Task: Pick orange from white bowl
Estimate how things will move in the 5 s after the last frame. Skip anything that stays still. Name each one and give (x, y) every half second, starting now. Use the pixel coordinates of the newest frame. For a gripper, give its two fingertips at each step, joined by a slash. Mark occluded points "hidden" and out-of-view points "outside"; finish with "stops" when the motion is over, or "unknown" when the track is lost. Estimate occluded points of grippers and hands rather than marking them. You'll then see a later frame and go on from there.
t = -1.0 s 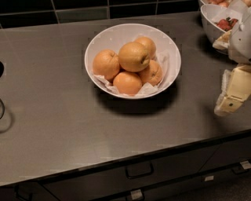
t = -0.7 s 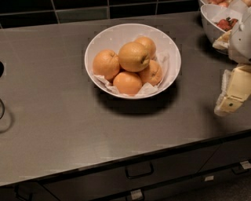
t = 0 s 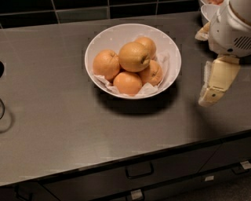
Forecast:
robot gripper with cream fingers: (204, 104)/(197, 37) (187, 96)/(179, 32) (174, 88)/(167, 27) (166, 83)/(160, 28) (157, 78)/(153, 28) (149, 75)/(146, 28) (142, 74)/(140, 30) (136, 73)/(135, 33) (133, 74)/(133, 38) (133, 75)/(133, 39) (133, 76)/(133, 41)

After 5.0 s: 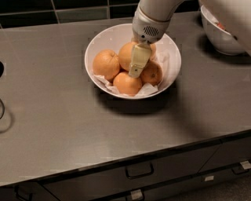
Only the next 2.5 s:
large yellowish orange: (134, 57) (134, 57) (134, 57) (134, 57) (135, 55) (139, 48)
robot gripper with cream fingers: (133, 76)/(133, 41) (131, 75)/(132, 42) (131, 74)/(132, 43) (131, 73)/(133, 45) (133, 71)/(135, 43) (136, 65)/(138, 37)

